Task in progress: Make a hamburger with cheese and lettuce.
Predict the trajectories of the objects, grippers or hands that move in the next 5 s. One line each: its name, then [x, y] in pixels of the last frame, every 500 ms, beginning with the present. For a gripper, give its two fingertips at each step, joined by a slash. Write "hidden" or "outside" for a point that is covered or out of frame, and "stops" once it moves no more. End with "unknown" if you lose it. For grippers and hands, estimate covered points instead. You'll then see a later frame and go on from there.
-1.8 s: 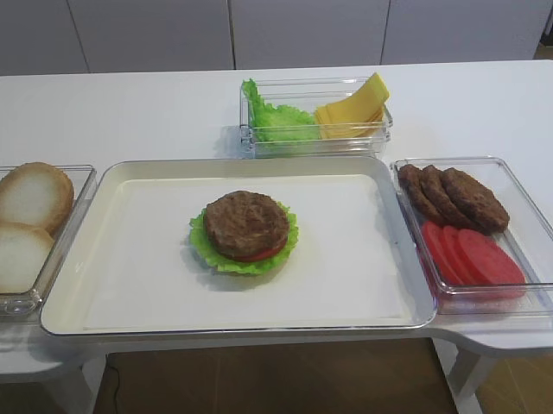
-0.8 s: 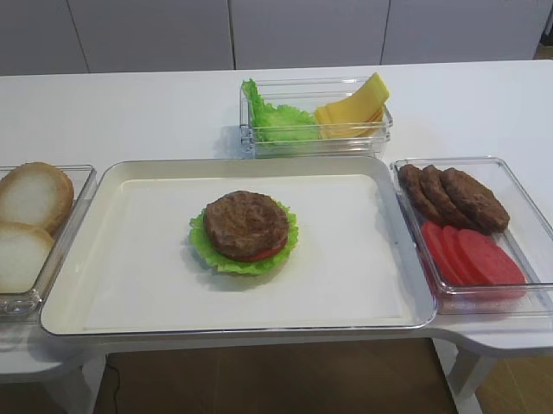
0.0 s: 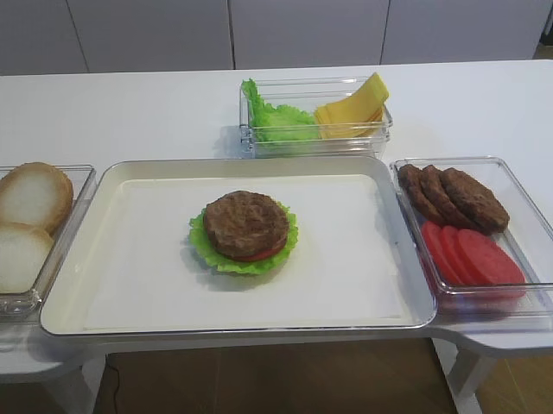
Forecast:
yellow cheese slice: [357, 104] [357, 104] [357, 104] [357, 104] [357, 104] [357, 105] [357, 105] [358, 105] [361, 104] [365, 101] [373, 92]
robot's right gripper: outside outside [491, 9]/[534, 22] [396, 23]/[425, 35] [371, 61]/[392, 70] [371, 71]/[386, 77] [371, 72]/[385, 78] [373, 78]/[379, 80] [375, 77]/[375, 77] [375, 75]/[375, 75] [377, 58]/[377, 58]

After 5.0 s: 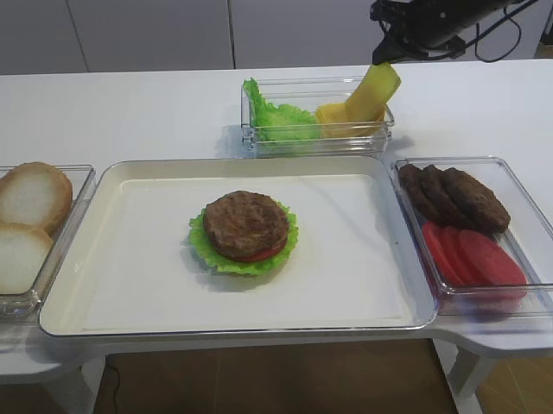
yellow cheese slice: [372, 93] [382, 79] [398, 41] [371, 78] [344, 116] [316, 154] [280, 182] [243, 210] [231, 223] [239, 225] [239, 219]
robot's right gripper: [377, 59]/[377, 59] [379, 37]/[379, 37] outside outside [386, 27]/[386, 27] [284, 91]/[285, 91] [208, 152]/[208, 152] [198, 170]/[198, 170] [214, 175]/[214, 175] [229, 174]/[229, 174] [231, 173]/[231, 173]

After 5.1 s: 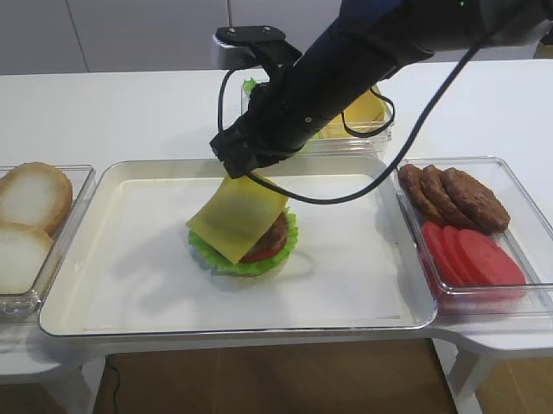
robot's right gripper: [231, 170]/[231, 170] [233, 178]/[233, 178] [238, 181]/[240, 180] [229, 185]/[252, 174] [252, 176]/[286, 162] [338, 162]/[376, 149] [480, 130]/[522, 127] [538, 93]/outside outside outside outside

